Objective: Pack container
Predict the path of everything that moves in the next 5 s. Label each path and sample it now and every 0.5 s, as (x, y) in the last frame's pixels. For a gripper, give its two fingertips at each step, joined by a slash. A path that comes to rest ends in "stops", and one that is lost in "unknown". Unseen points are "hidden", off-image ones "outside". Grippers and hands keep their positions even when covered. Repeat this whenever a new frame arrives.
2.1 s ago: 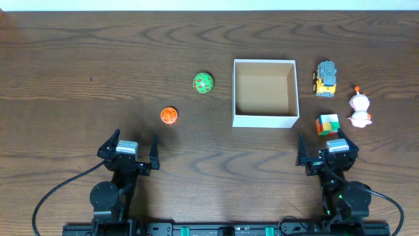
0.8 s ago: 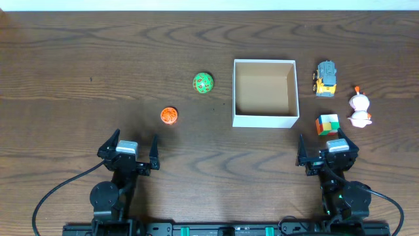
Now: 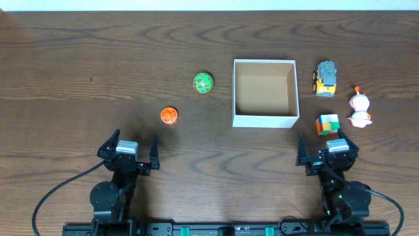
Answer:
robot's right gripper: (300, 134)/(337, 129) (301, 133)/(338, 128) (300, 130)/(338, 122) (317, 88)/(359, 81) (317, 65)/(353, 64) (323, 61)/(358, 62) (321, 64)/(353, 67) (318, 65)/(348, 68) (315, 71)/(343, 74) (321, 69)/(338, 72) (322, 71)/(336, 75)

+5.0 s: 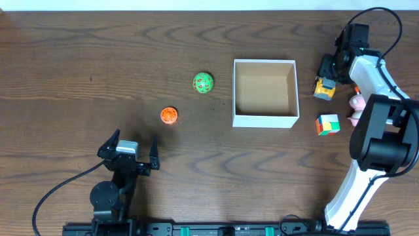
yellow and grey toy truck: (327, 82) (329, 74) (338, 44) (278, 56) (268, 81) (264, 90) (260, 96) stops
robot's right gripper: (322, 71)/(336, 75) (323, 71)/(337, 75) (329, 28)/(345, 31) (262, 46)/(275, 40) (249, 81)/(259, 71) (249, 91)/(257, 81) (247, 92)/(260, 77) (258, 48)/(288, 30) (302, 47)/(339, 41) (333, 92)/(372, 93) (331, 113)/(363, 119)

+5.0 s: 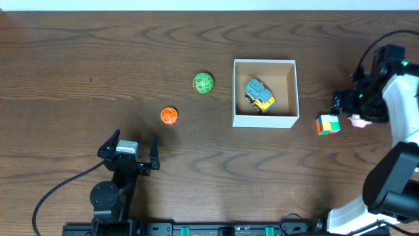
multicoloured puzzle cube: (327, 125) (327, 125) (327, 125) (328, 125) (329, 125) (319, 113) (291, 81) (269, 59) (274, 71) (275, 87) (275, 87)
robot's right gripper: (331, 113)/(363, 119) (318, 121)/(348, 120) (316, 123)/(344, 122) (317, 125)/(341, 124) (322, 124)/(336, 124) (329, 107)/(345, 107) (294, 51)/(309, 48) (261, 62)/(275, 57) (266, 72)/(282, 66) (275, 76)/(293, 68) (290, 58)/(324, 46)

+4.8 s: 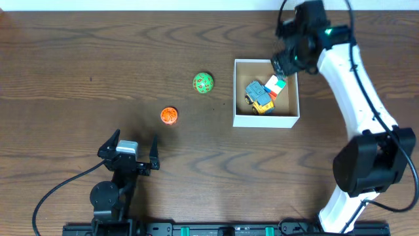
pink and white toy duck: hidden (359, 109) (359, 109) (359, 109) (359, 109) (360, 108) (337, 88) (308, 62) (286, 53) (273, 67) (265, 74)
robot's right gripper: (275, 67)/(301, 56) (341, 79)/(383, 75) (359, 92)/(395, 98) (351, 98)/(383, 100) (344, 111)/(374, 113) (356, 111)/(363, 111) (354, 80)/(359, 80) (295, 46)/(301, 43) (280, 62)/(286, 58) (269, 71)/(278, 63) (269, 71)/(279, 62)

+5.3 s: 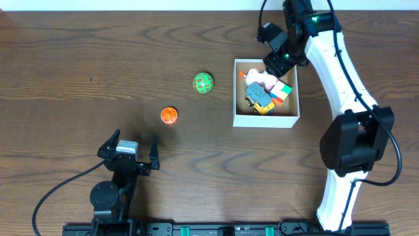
robot's left gripper: (120, 131)/(154, 136) (120, 131)/(154, 136) (120, 131)/(154, 136) (120, 131)/(154, 136) (120, 131)/(154, 136) (128, 128)/(162, 137) (140, 110)/(173, 129) (138, 82)/(172, 91) (152, 76)/(185, 81) (162, 61)/(193, 65) (186, 70)/(213, 79)
robot's right gripper: (267, 71)/(279, 61) (279, 30)/(315, 22) (342, 51)/(379, 58) (325, 71)/(356, 78) (322, 78)/(353, 84) stops

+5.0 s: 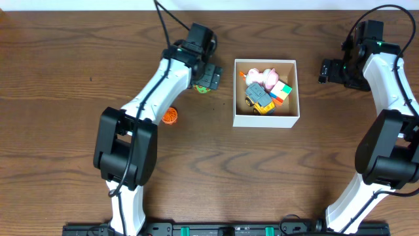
green patterned ball: (203, 83) (203, 83) (203, 83) hidden hidden (203, 83) (203, 83) hidden (262, 68) (279, 82) (283, 81)
robot's left gripper: (186, 70)/(213, 79) (188, 71)/(215, 79) (187, 74)/(215, 82) (188, 80)/(214, 89) (189, 79)/(215, 88) (194, 80)/(210, 85) (195, 78)/(209, 83) (205, 44)/(222, 51) (260, 67)/(275, 78) (267, 77)/(284, 91) (249, 59)/(274, 76)

